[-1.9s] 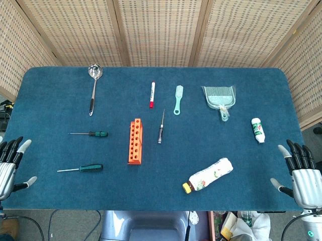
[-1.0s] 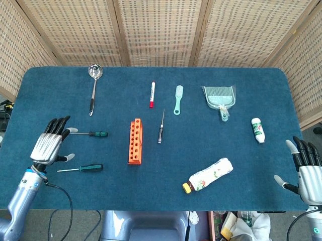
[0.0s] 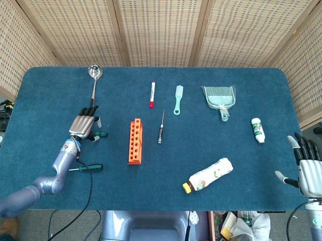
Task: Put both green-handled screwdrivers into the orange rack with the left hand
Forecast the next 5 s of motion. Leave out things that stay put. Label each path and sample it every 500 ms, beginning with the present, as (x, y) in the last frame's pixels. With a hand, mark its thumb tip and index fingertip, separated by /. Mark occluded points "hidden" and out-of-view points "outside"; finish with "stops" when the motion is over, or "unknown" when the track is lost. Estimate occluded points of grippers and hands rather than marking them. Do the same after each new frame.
small green-handled screwdriver: (90, 134) (90, 133) (90, 131) (93, 131) (115, 152) (126, 149) (134, 149) (135, 149) (137, 149) (138, 150) (138, 152)
left robot hand: (99, 137)/(100, 127) (100, 136)/(100, 129) (98, 133)/(99, 126) (97, 132)/(98, 124) (113, 155)/(116, 146) (124, 152)/(126, 142) (132, 151)/(134, 142) (134, 151)/(135, 141) (136, 151)/(137, 141) (137, 153)/(139, 143) (137, 155)/(139, 146)

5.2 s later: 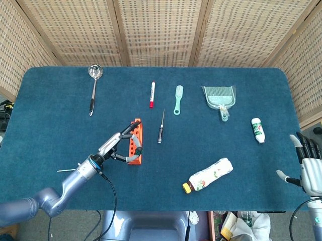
large green-handled screwdriver: (81, 168) (81, 168) (81, 168) (81, 168) (81, 168) (81, 168) (81, 168) (81, 168) (82, 166) (90, 152) (113, 119)
left robot hand: (137, 156)/(139, 147) (137, 158)/(138, 149) (134, 159)/(137, 142) (123, 162)/(129, 129) (104, 166)/(111, 131) (86, 174)/(93, 147) (92, 175)/(95, 158) (93, 175)/(96, 161) (94, 169)/(97, 160) (98, 155)/(100, 145) (110, 120)/(111, 107)

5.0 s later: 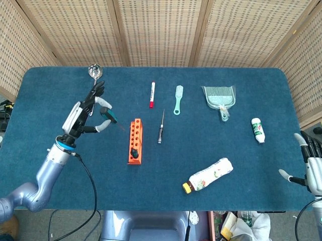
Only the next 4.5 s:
large green-handled screwdriver: (113, 119) (127, 117) (131, 118) (132, 119) (133, 122) (135, 126) (136, 128) stops
left robot hand: (110, 120)/(111, 107) (127, 118)/(128, 105) (131, 118)/(132, 107) (132, 120)/(134, 108) (134, 123)/(135, 112) (136, 128)/(137, 117) (137, 131)/(139, 120) (137, 133)/(140, 120) (130, 134)/(126, 102) (90, 141)/(85, 103)
right robot hand: (279, 170)/(295, 134) (282, 168)/(298, 132) (283, 167)/(300, 131) (284, 167)/(302, 131) (285, 166)/(303, 131) (285, 166)/(303, 131) (285, 166)/(303, 131) (285, 167)/(303, 131) stops

